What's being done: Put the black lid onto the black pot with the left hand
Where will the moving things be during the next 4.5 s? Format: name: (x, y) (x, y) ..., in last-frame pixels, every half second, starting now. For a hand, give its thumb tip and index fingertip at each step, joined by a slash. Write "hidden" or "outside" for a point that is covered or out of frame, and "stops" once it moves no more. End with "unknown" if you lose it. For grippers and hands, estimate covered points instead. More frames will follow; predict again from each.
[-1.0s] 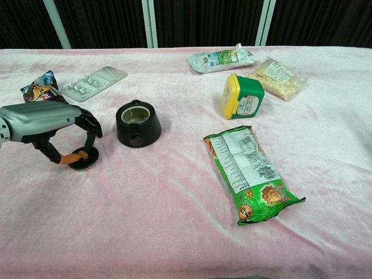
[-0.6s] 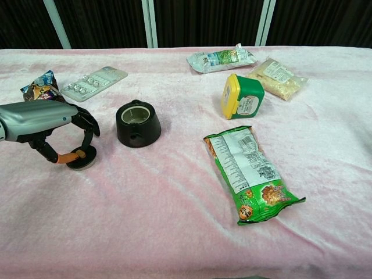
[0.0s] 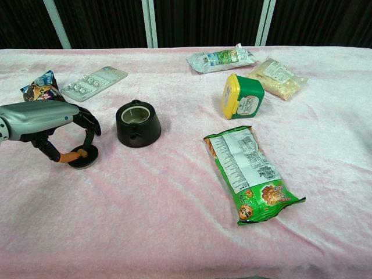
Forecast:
black lid with brown knob: (83, 157) (84, 153) (93, 111) (124, 96) (135, 108) (136, 112) stops
left robot hand: (80, 155)/(84, 149) (81, 152)/(85, 146) (89, 108)/(93, 103) (120, 92)/(124, 88) (132, 105)/(135, 100) (133, 111)/(137, 106) (135, 112)/(138, 108) (134, 113)/(138, 109) (137, 85)/(152, 60) (44, 45)/(65, 8)

